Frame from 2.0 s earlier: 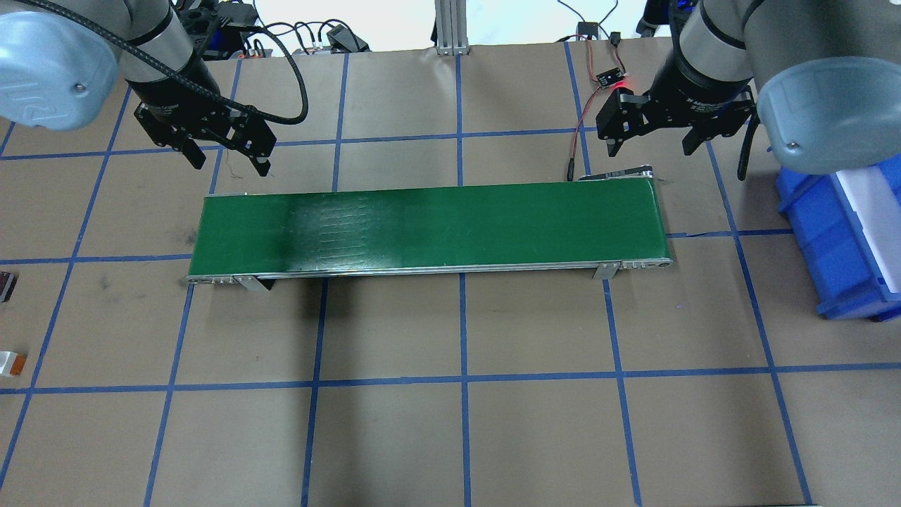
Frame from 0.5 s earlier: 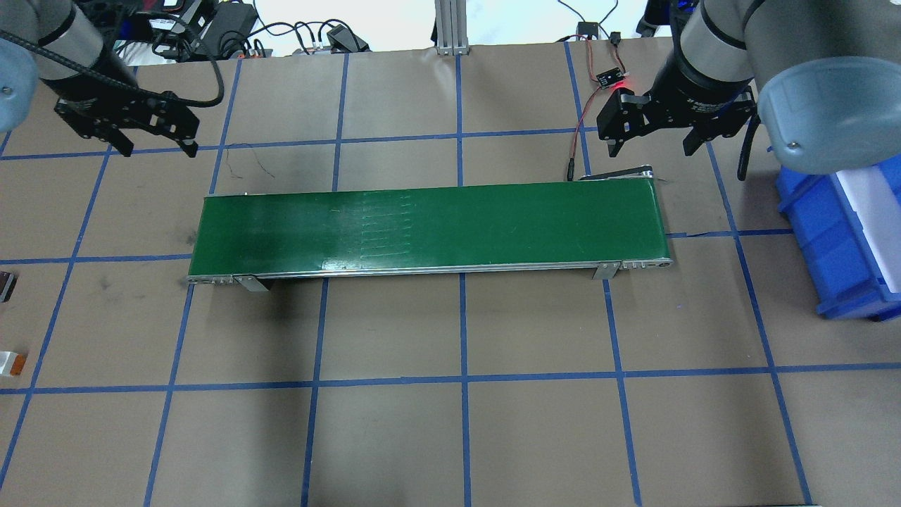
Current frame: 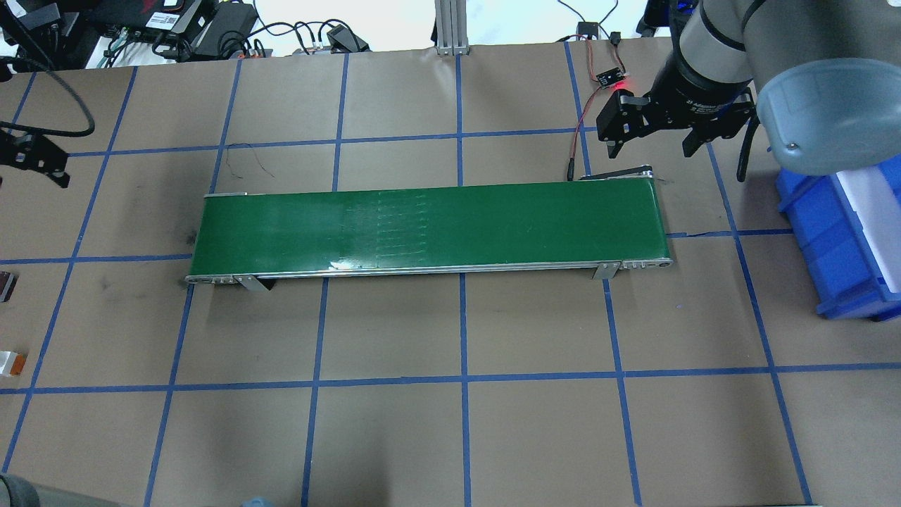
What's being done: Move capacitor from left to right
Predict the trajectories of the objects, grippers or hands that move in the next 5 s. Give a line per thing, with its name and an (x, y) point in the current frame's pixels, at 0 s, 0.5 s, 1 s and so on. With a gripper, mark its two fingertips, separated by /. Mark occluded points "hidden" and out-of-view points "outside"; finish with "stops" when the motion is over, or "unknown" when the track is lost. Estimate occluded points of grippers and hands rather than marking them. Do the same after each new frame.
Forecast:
dark cylindrical capacitor: (6, 286) (6, 286) (6, 286) (6, 286) (6, 286) (6, 286) (6, 286) (6, 286) (4, 287) (2, 287) (4, 260)
robot's left gripper: (2, 187)/(64, 184) outside/(21, 220) outside/(15, 245) outside/(17, 259) outside/(24, 274) outside/(22, 284) outside/(23, 287) outside/(23, 291) outside/(13, 300) outside/(3, 303) outside/(5, 273)

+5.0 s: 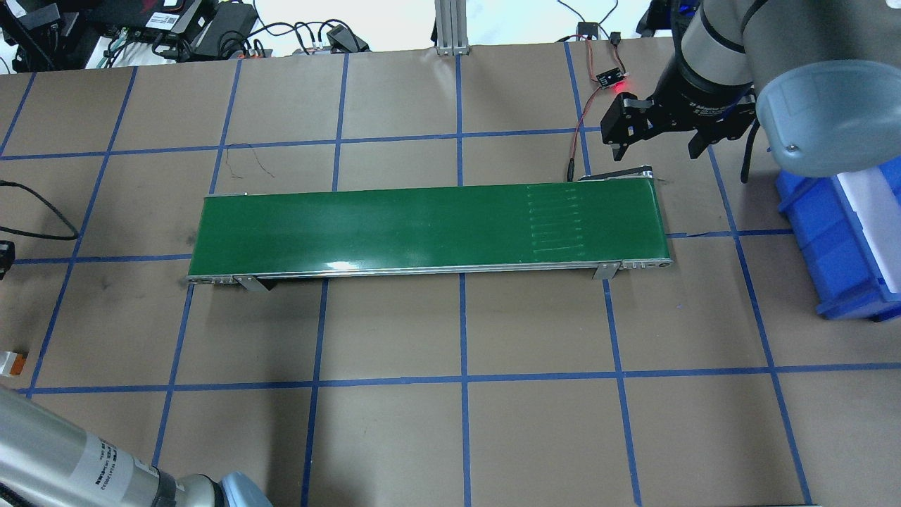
dark cylindrical capacitor: (1, 265) (38, 207) (92, 155) (151, 182) (209, 191) (242, 200) (247, 202) (250, 204) (252, 208) (255, 220) (255, 221)
robot's left gripper: outside/(1, 278) (29, 216)/(51, 216) (83, 162)/(104, 162) (146, 190)/(167, 190) (224, 200)/(244, 197) (238, 210)/(257, 208) (244, 215)/(263, 212) (248, 213)/(266, 211) (250, 217)/(268, 215) (251, 229)/(270, 226) (252, 230)/(271, 227)

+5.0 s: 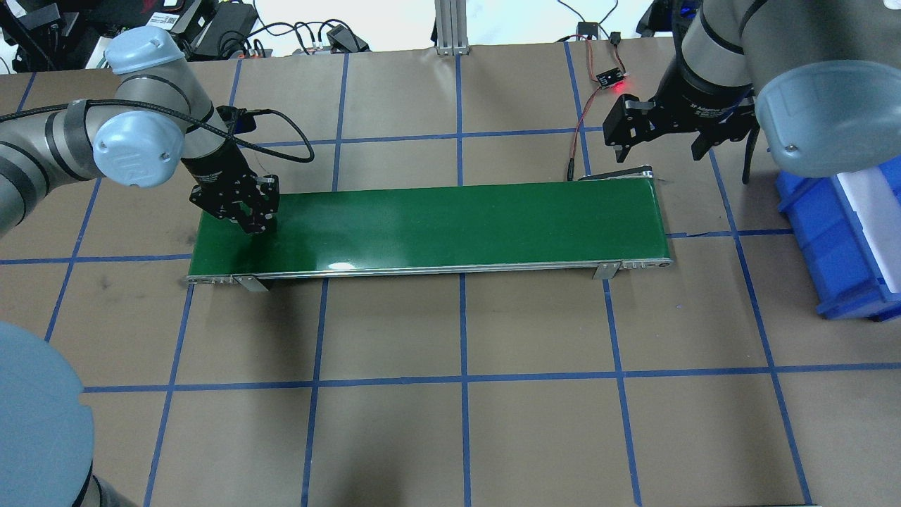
dark cylindrical capacitor: (255, 221) (255, 221) (252, 221) (272, 221) (295, 220) (316, 218) (328, 218) (350, 217) (361, 217) (376, 216) (391, 215)
robot's left gripper: (252, 230)/(270, 227) (248, 231)/(270, 228) (211, 216)/(256, 213) (182, 180)/(240, 176) (170, 157)/(231, 154) (186, 162)/(250, 159) (191, 163)/(255, 160) stops
robot's right gripper: (620, 156)/(690, 155) (620, 156)/(690, 155) (621, 156)/(690, 155) (617, 157)/(687, 156) (598, 168)/(664, 171) (588, 174)/(649, 176) (570, 168)/(624, 168) (559, 173)/(611, 174) (556, 176)/(606, 177) (550, 177)/(599, 179) (547, 180)/(595, 183)

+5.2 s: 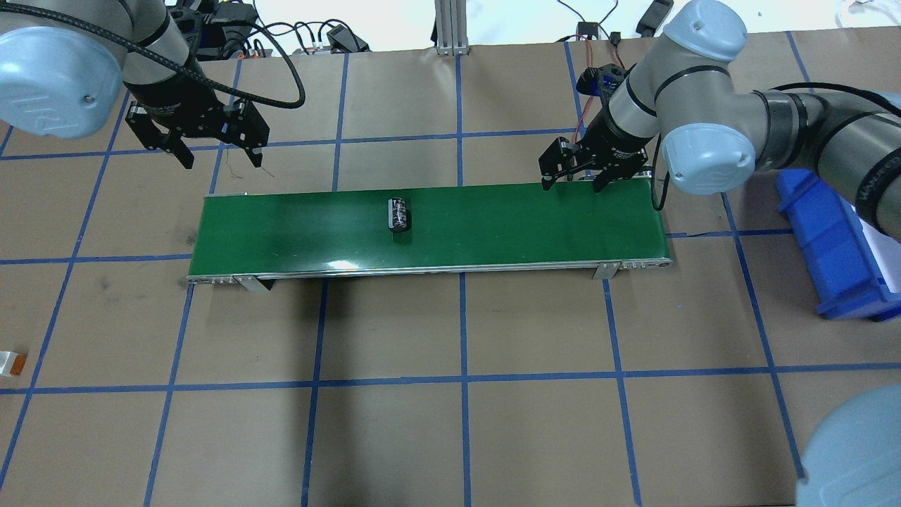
dark cylindrical capacitor: (398, 215) (415, 214) (432, 213) (450, 213) (467, 212) (483, 211) (501, 211) (517, 210) (536, 210) (552, 210) (566, 209)
robot's right gripper: (545, 185)/(592, 188) (546, 196)/(590, 199) (544, 200)/(589, 203) stops

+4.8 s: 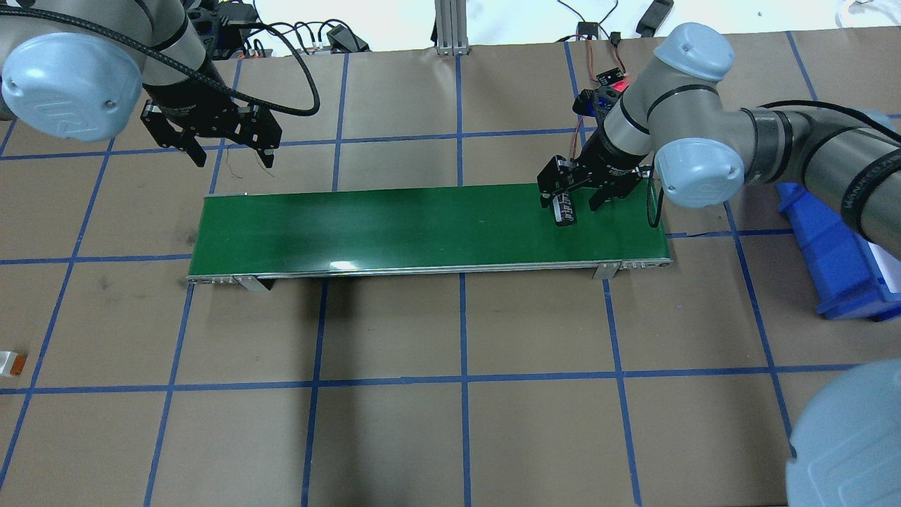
dark cylindrical capacitor: (565, 208) (569, 210) (571, 209) (615, 180) (690, 166) (807, 171) (880, 182) (897, 191) (891, 203) (879, 216) (872, 218)
robot's right gripper: (543, 203)/(588, 207) (549, 208)/(581, 211) (558, 211)/(574, 211) (586, 178)/(604, 178) (673, 158)/(695, 157) (783, 167)/(806, 163) (863, 182)/(885, 176) (893, 195)/outside (879, 205)/(897, 199) (871, 217)/(888, 212) (862, 225)/(879, 221)

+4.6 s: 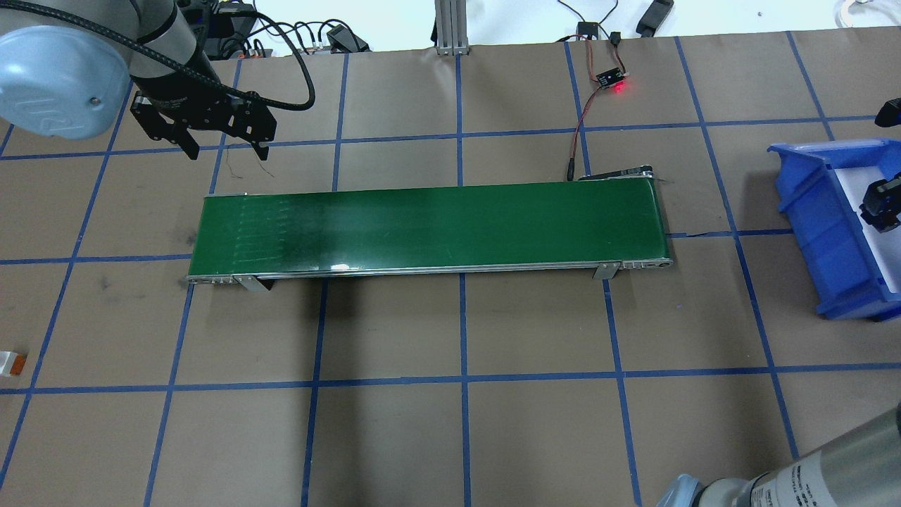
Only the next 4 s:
robot's right gripper: (868, 219)/(885, 215) (863, 227)/(880, 223) (862, 218)/(882, 214) (853, 199)/outside (887, 174)/outside (870, 150)/outside (767, 126)/(839, 120) (680, 131)/(751, 127) (634, 140)/(705, 137)

